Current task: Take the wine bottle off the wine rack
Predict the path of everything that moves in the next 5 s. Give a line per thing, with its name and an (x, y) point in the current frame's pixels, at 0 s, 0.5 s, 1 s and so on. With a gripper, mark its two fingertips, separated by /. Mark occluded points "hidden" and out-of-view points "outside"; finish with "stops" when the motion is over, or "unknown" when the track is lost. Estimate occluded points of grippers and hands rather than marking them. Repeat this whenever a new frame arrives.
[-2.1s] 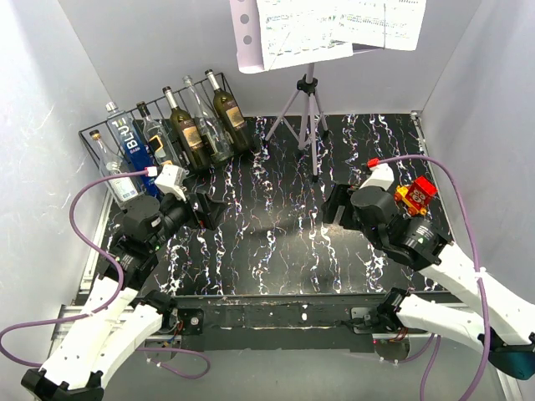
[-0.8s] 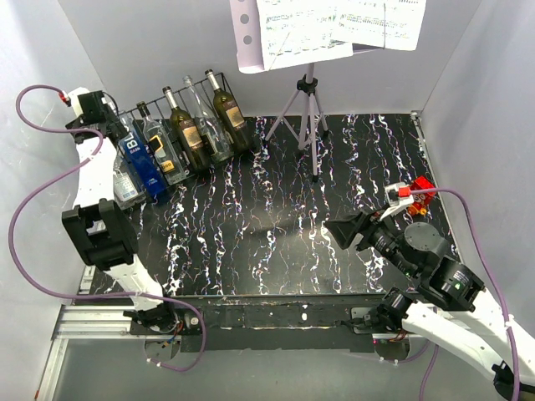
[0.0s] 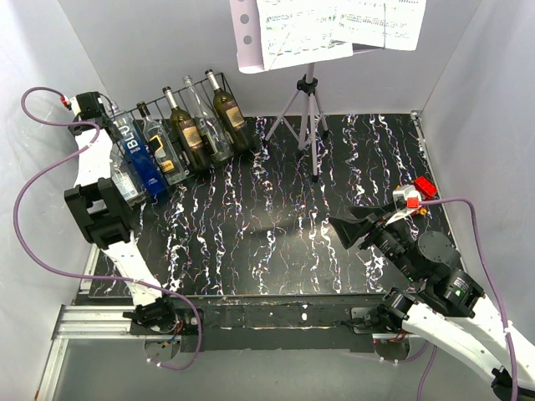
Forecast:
round clear glass bottle: (120, 175) (120, 174) (121, 176) (124, 179) (155, 189) (247, 201) (307, 209) (317, 215) (317, 215) (319, 213) (345, 199)
robot's left gripper: (93, 153)/(109, 143) (98, 156)/(108, 151) (94, 158)/(104, 152) (99, 158)/(109, 153) (133, 164)/(143, 161) (244, 171)/(253, 174) (322, 181)/(329, 188) (328, 163)/(351, 183) (257, 136)/(290, 145) (192, 178)/(226, 183) (186, 182)/(220, 185)
robot's right gripper: (330, 216)/(349, 206) (330, 214)/(349, 204) (329, 213)/(348, 202) (339, 209)/(359, 197) (350, 205)/(371, 194) (353, 208)/(377, 198) (357, 211)/(381, 202) (355, 210)/(379, 202) (323, 195)/(348, 189) (316, 182)/(330, 178) (351, 164)/(361, 163)

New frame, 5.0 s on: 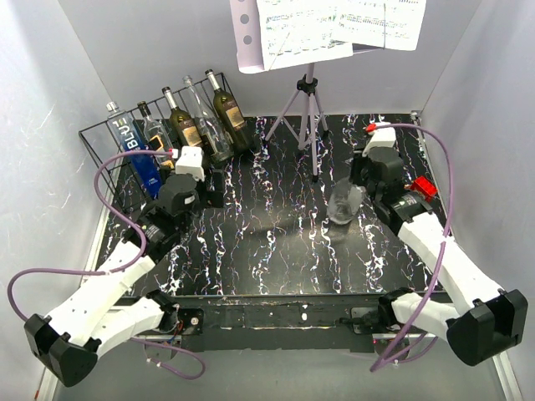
round clear glass bottle: (346, 198) (367, 189) stops
tall blue bottle: (138, 155) (138, 155) (138, 155) (138, 155) (140, 154) (139, 152) (135, 147) (159, 162) (236, 194) (255, 206) (263, 212)
robot's left gripper: (184, 181)/(218, 184) (112, 154)/(143, 139) (101, 128)/(129, 114) (110, 133)/(133, 120) (118, 137)/(133, 128) (119, 134)/(135, 127) (111, 126)/(131, 119) (134, 143)/(154, 141) (233, 172)/(245, 184) (260, 188)/(270, 204) (252, 174)/(270, 200)
robot's right gripper: (355, 163)/(365, 162) (379, 151)/(389, 152) (374, 138)/(402, 141) (380, 136)/(410, 138) (375, 136)/(404, 138) (375, 136)/(403, 137) (372, 137)/(400, 136) (357, 147)/(381, 140) (340, 158)/(358, 151) (317, 175)/(335, 167) (292, 181)/(313, 171)

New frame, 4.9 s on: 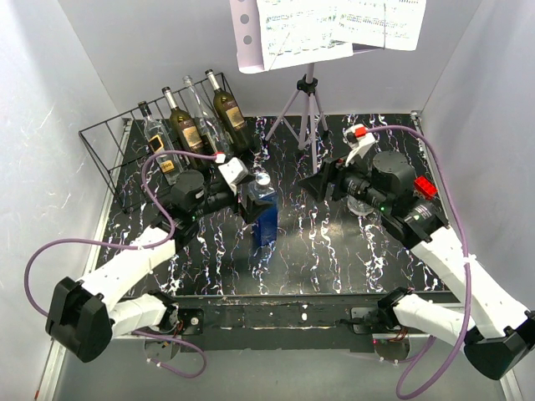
tall blue bottle: (263, 212) (263, 212) (263, 212) (291, 210) (351, 217) (379, 221) stops
square clear bottle with black cap: (162, 149) (162, 149) (162, 149) (162, 149) (162, 149) (162, 149) (163, 149) (166, 148) (166, 147) (167, 147) (178, 149)
robot's left gripper: (255, 177)/(273, 203) (219, 164)/(247, 183) (156, 178)/(188, 167) (124, 142)/(151, 127) (136, 119)/(159, 109) (139, 113)/(161, 104) (144, 119)/(165, 111) (146, 119)/(160, 114) (151, 115)/(158, 112) (151, 114)/(159, 113) (154, 111)/(163, 110)
robot's right gripper: (299, 181)/(319, 173) (262, 177)/(286, 166) (246, 193)/(270, 181) (286, 191)/(306, 183) (350, 192)/(373, 189) (382, 194)/(406, 197) (381, 189)/(411, 194) (389, 176)/(421, 182) (387, 174)/(419, 180) (385, 173)/(417, 177) (381, 173)/(412, 174)

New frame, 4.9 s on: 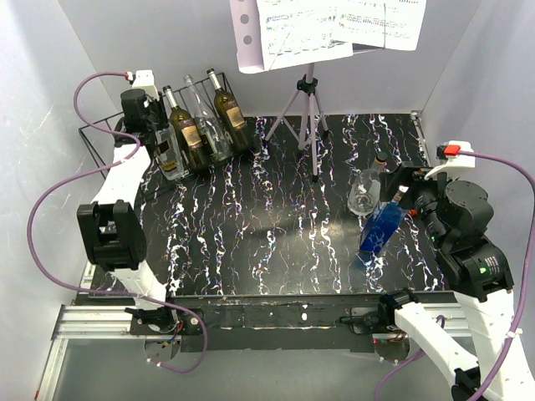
square clear bottle with black cap: (166, 145) (221, 163) (276, 180) (309, 189) (315, 186) (320, 185) stops
robot's left gripper: (154, 113)/(163, 113) (178, 119)/(187, 120) (279, 144)/(285, 149) (329, 157)/(334, 163) (330, 143)/(344, 160) (305, 123)/(329, 146) (211, 110)/(242, 115) (162, 106)/(180, 99) (164, 106)/(180, 99) (166, 107)/(181, 101) (172, 105)/(183, 101)
robot's right gripper: (383, 172)/(414, 174) (376, 176)/(407, 175) (375, 182)/(406, 179) (379, 186)/(409, 182) (379, 185)/(409, 181) (377, 185)/(407, 181) (374, 187)/(402, 182) (368, 192)/(394, 185) (364, 193)/(388, 186) (359, 190)/(381, 184) (356, 188)/(378, 182)

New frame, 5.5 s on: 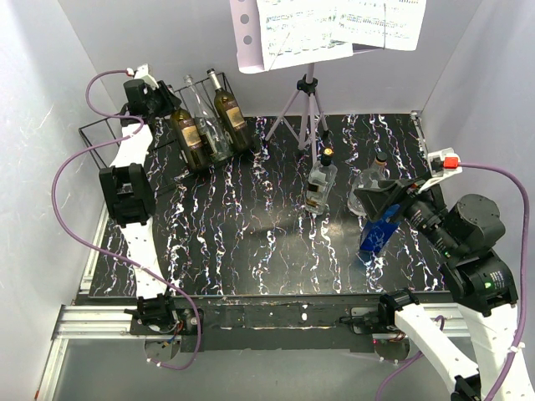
dark green wine bottle: (188, 135) (190, 135) (196, 142) (219, 169) (262, 208) (302, 230) (324, 225) stops
robot's left gripper: (174, 104)/(180, 101) (177, 102)/(184, 101) (183, 112)/(191, 113) (210, 137)/(218, 140) (258, 180)/(264, 186) (313, 198)/(318, 205) (335, 196)/(340, 204) (337, 182)/(350, 205) (312, 160)/(336, 188) (211, 134)/(244, 137) (174, 104)/(198, 97)
robot's right gripper: (356, 188)/(378, 181) (360, 190)/(382, 182) (362, 193)/(385, 184) (363, 194)/(385, 185) (363, 200)/(385, 190) (365, 203)/(387, 193) (367, 205)/(389, 194) (368, 205)/(391, 194) (368, 205)/(391, 194) (366, 207)/(388, 196) (365, 204)/(388, 191)

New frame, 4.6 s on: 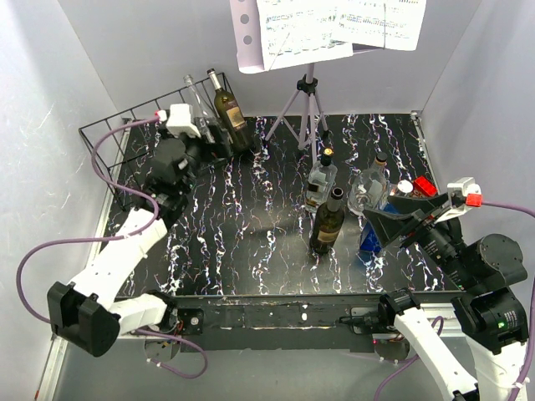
slender clear wine bottle: (209, 126) (209, 126) (209, 126) (209, 126) (209, 126) (209, 126) (212, 126) (219, 132) (229, 147) (261, 172) (278, 188)
robot's left gripper: (195, 131)/(227, 131) (175, 106)/(196, 99) (177, 98)/(192, 90) (182, 97)/(196, 90) (186, 92)/(199, 85) (196, 95)/(205, 91) (199, 93)/(206, 91) (212, 94)/(220, 95) (221, 112)/(229, 116) (266, 141)/(272, 148) (286, 154)/(292, 162)
robot's right gripper: (366, 208)/(388, 196) (366, 202)/(389, 190) (361, 196)/(383, 185) (361, 197)/(384, 186) (362, 196)/(385, 185) (360, 193)/(382, 183) (358, 189)/(380, 179) (360, 191)/(383, 181) (366, 197)/(388, 186) (368, 203)/(389, 192) (369, 205)/(390, 194)

